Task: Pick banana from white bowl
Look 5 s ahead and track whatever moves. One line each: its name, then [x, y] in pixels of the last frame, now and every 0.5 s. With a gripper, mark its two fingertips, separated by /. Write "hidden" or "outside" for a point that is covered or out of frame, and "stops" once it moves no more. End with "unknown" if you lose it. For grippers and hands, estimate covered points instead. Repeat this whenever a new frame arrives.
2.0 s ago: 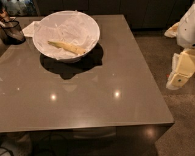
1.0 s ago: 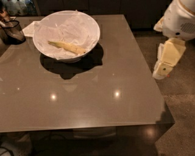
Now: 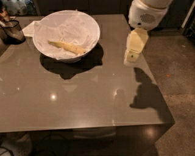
robot gripper: [129, 64]/[132, 22] [115, 57]/[118, 18] [109, 54]/[114, 16] [100, 48]/[107, 14] [91, 41]/[100, 12] [86, 36]/[93, 13] [80, 36]/[88, 16] [74, 37]/[82, 23] [69, 40]/[77, 29] [68, 43]/[76, 33] [67, 46]/[75, 37]

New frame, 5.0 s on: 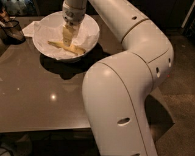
yellow banana: [68, 47] [68, 47] [68, 47] [68, 46] [69, 45] [70, 45] [70, 45] [70, 46] [69, 46] [69, 46] [70, 44]
robot gripper: [67, 46]/[75, 37] [67, 49]/[75, 40] [69, 51]/[76, 42] [70, 51]/[77, 44] [71, 52]/[77, 45] [71, 53]/[77, 46] [71, 53]/[78, 47] [72, 52]/[77, 47] [72, 51]/[76, 47] [72, 50]/[76, 46] [72, 45]/[76, 42]

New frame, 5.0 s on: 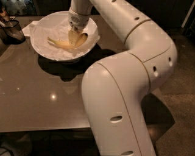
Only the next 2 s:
yellow banana: [70, 44] [70, 42] [70, 41] [68, 34] [62, 28]
robot gripper: [72, 45]/[76, 42] [73, 44]/[76, 40] [74, 43]/[77, 39] [73, 37]/[76, 33] [69, 32]/[73, 28]

